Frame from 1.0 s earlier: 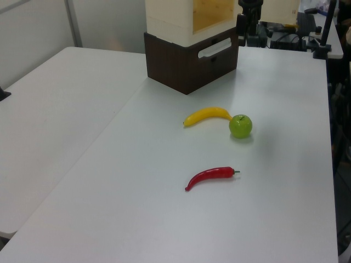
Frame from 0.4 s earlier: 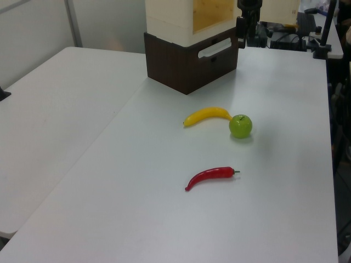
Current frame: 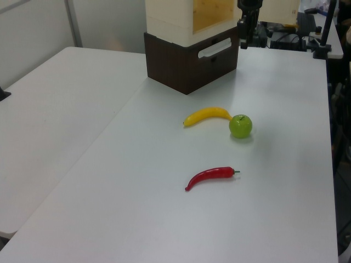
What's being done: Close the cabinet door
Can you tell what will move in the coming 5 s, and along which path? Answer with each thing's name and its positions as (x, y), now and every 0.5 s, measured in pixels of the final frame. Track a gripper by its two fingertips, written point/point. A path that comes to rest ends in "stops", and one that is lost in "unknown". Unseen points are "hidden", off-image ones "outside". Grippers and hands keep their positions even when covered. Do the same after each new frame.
cream cabinet door: (267, 10) (267, 10) (267, 10) (267, 10) (267, 10) (267, 10) (267, 10) (260, 13) (243, 17) (220, 16) (216, 16)
gripper: (249, 44)/(244, 50) (248, 43)/(248, 44) (255, 17)/(254, 17) outside outside outside outside outside outside outside (215, 5)/(215, 5)

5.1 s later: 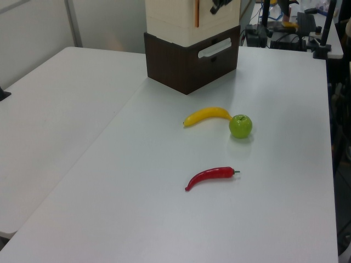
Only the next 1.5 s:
gripper: (213, 13)/(213, 13) (220, 41)/(220, 41) (241, 52)/(241, 52) (255, 47)/(253, 52)

